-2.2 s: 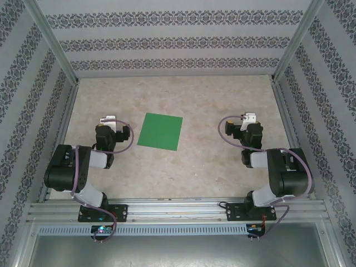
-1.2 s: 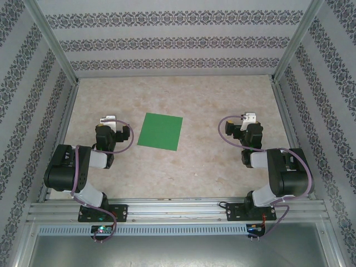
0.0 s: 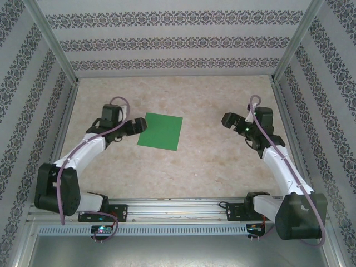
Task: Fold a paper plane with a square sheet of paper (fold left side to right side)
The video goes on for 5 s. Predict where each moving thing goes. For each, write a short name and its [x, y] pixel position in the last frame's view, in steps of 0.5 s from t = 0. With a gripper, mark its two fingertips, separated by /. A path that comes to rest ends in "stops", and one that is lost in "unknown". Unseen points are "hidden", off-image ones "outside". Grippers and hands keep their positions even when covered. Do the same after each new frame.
green square paper: [160, 131] [162, 132] [166, 135] [173, 140] [173, 140] [173, 140] [172, 139] [176, 134] [188, 126] [188, 126] [178, 129]
robot's left gripper: [130, 128]/[145, 125] [154, 131]/[164, 129] [161, 137]/[170, 133] [167, 140]/[175, 135] [159, 147]/[166, 143] [159, 146]/[166, 143] [160, 146]/[166, 142] [158, 143]/[166, 138] [143, 124]/[153, 122] [150, 116]/[156, 123] [163, 121]/[166, 127]
robot's right gripper: [225, 118]/[240, 125] [221, 131]/[235, 138] [221, 131]/[237, 138] [196, 124]/[213, 126] [178, 128]/[195, 127] [176, 130]/[192, 129] [172, 137]/[184, 136] [175, 135]/[180, 136] [186, 122]/[189, 122] [185, 127]/[186, 125] [177, 129]/[177, 127]

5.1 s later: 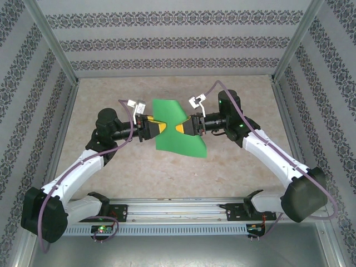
green square paper: [176, 130] [177, 132] [178, 143] [176, 148] [176, 149] [179, 148] [183, 148] stops
robot's left gripper: [164, 122]/[166, 125] [165, 124]/[165, 124] [165, 144]/[165, 144] [165, 144]/[165, 144] [164, 145]/[166, 144] [169, 141]/[175, 138] [177, 142]/[184, 139] [180, 140]/[181, 139] stops
robot's right gripper: [176, 128]/[177, 127] [185, 120]/[190, 119] [198, 127]/[204, 128] [193, 145]/[193, 145] [194, 148]/[194, 148] [194, 148]/[194, 148] [194, 148]/[194, 148] [193, 147]/[193, 147] [196, 140]/[200, 141] [187, 139]/[193, 142] [186, 141]/[186, 141]

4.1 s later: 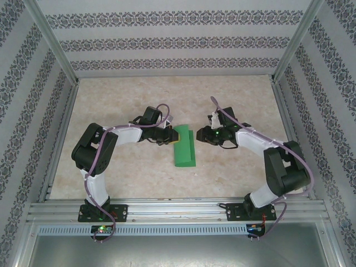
robot's left gripper: [179, 140]/[180, 140] [179, 140]/[180, 140] [178, 141]/[181, 140] [172, 141]/[179, 139] [174, 147]/[181, 145] stops
robot's right gripper: [197, 138]/[202, 140] [185, 140]/[191, 143] [187, 142]/[187, 142] [190, 145]/[190, 145] [190, 145]/[190, 145] [190, 145]/[193, 146] [200, 137]/[205, 139] [202, 137]/[208, 139] [201, 138]/[207, 140] [190, 146]/[191, 146] [190, 149]/[190, 149]

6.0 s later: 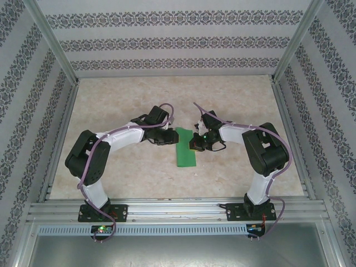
robot's left gripper: [174, 142]/[178, 141] [182, 146]/[182, 146] [179, 149]/[179, 149] [172, 150]/[172, 149] [176, 148]/[176, 148] [180, 152]/[180, 152] [177, 157]/[177, 157] [175, 156]/[175, 156] [182, 154]/[182, 154] stops
robot's right gripper: [190, 149]/[190, 149] [190, 149]/[190, 149] [190, 150]/[190, 150] [190, 150]/[190, 150] [190, 150]/[190, 150] [190, 150]/[190, 150] [190, 150]/[190, 150] [190, 150]/[190, 150] [190, 150]/[190, 150] [190, 150]/[190, 150] [183, 141]/[183, 141]

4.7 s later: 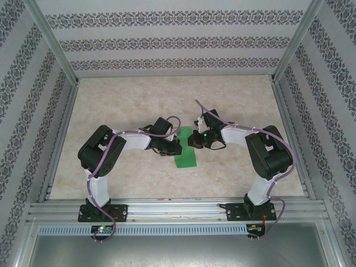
robot's left gripper: [182, 154]/[182, 154] [182, 154]/[182, 154] [179, 158]/[179, 158] [175, 166]/[175, 166] [175, 168]/[175, 168] [173, 171]/[173, 171] [177, 153]/[177, 153] [181, 155]/[181, 155] stops
robot's right gripper: [188, 145]/[188, 145] [182, 141]/[182, 141] [184, 143]/[184, 143] [184, 143]/[184, 143] [184, 143]/[184, 143] [184, 143]/[184, 143] [184, 143]/[184, 143] [184, 143]/[184, 143] [186, 137]/[187, 138] [190, 154]/[190, 154] [191, 160]/[191, 160]

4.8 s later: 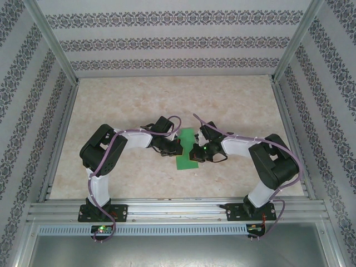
robot's left gripper: [182, 155]/[182, 155] [185, 147]/[185, 147] [182, 145]/[182, 145] [181, 144]/[181, 144] [178, 139]/[178, 139] [174, 131]/[174, 131] [169, 128]/[169, 128] [179, 137]/[179, 137] [179, 143]/[179, 143] stops
robot's right gripper: [190, 160]/[190, 160] [191, 160]/[191, 160] [191, 160]/[191, 160] [191, 160]/[191, 160] [191, 160]/[191, 160] [191, 160]/[191, 160] [191, 160]/[191, 160] [190, 160]/[191, 160] [190, 160]/[191, 160] [189, 153]/[195, 154] [194, 157]/[201, 159]

